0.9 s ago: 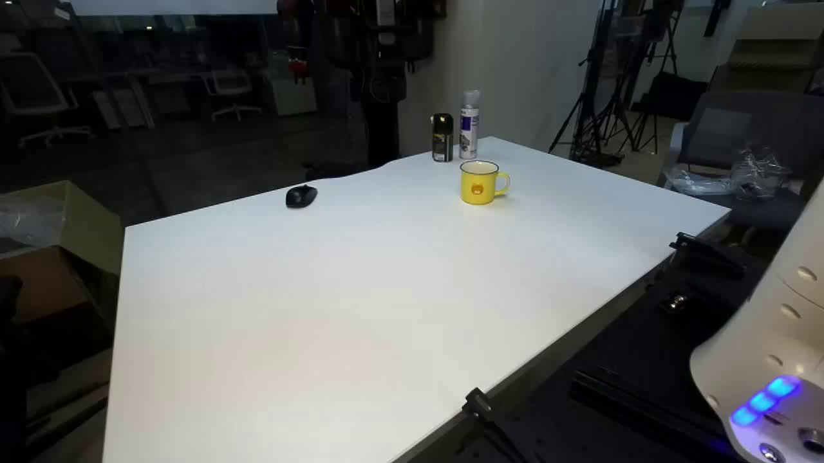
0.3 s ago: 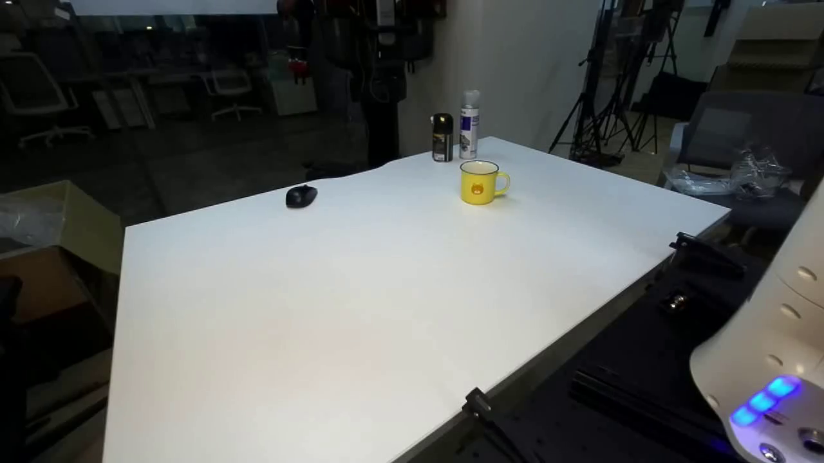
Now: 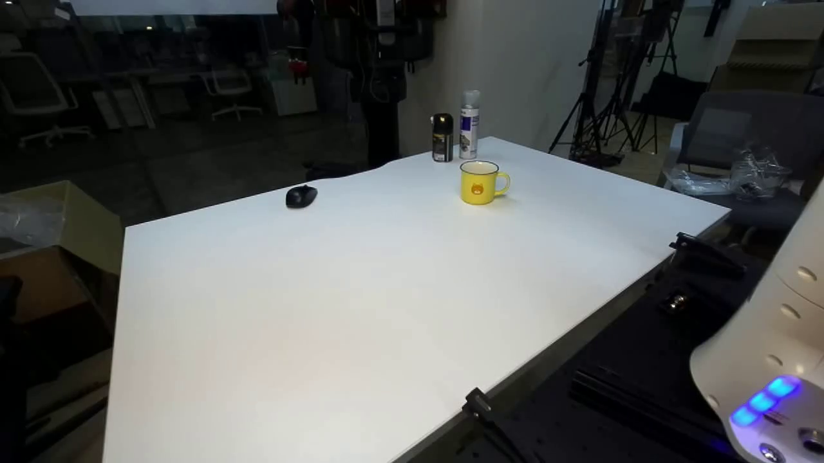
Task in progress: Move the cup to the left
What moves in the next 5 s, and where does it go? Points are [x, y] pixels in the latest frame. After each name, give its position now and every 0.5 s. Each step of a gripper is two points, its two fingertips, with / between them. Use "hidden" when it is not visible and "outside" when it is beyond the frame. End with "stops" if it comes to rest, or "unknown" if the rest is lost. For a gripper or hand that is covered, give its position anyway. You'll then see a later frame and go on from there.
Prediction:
gripper: [651, 40]/[630, 19] [642, 40]/[620, 19] [601, 59]/[575, 49] [596, 64]/[570, 56] [573, 80]/[549, 87] [564, 86]/[538, 94] [515, 117]/[492, 124] [496, 134]/[475, 142] [493, 153]/[477, 164] [487, 160]/[476, 172] [480, 163]/[469, 176]

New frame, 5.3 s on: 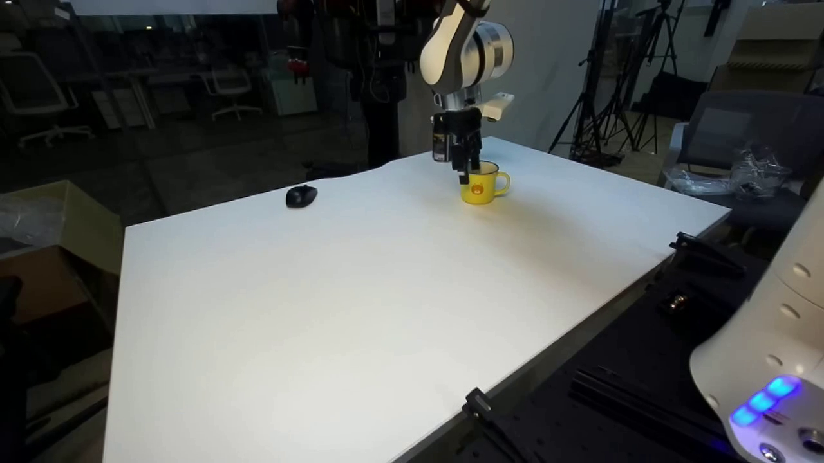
yellow mug: [482, 183] [482, 183] [476, 181] [471, 180] [465, 179] [436, 184] [415, 188] [408, 189] stops
gripper: [475, 168]/[465, 182] [467, 177]/[462, 184] [463, 178]/[462, 180] [461, 178]/[460, 180] [460, 179]/[459, 180] [432, 184]/[431, 186] [406, 189]/[405, 191] [404, 189]/[403, 191] [402, 189]/[402, 191] [401, 184]/[399, 194] [397, 168]/[392, 185]

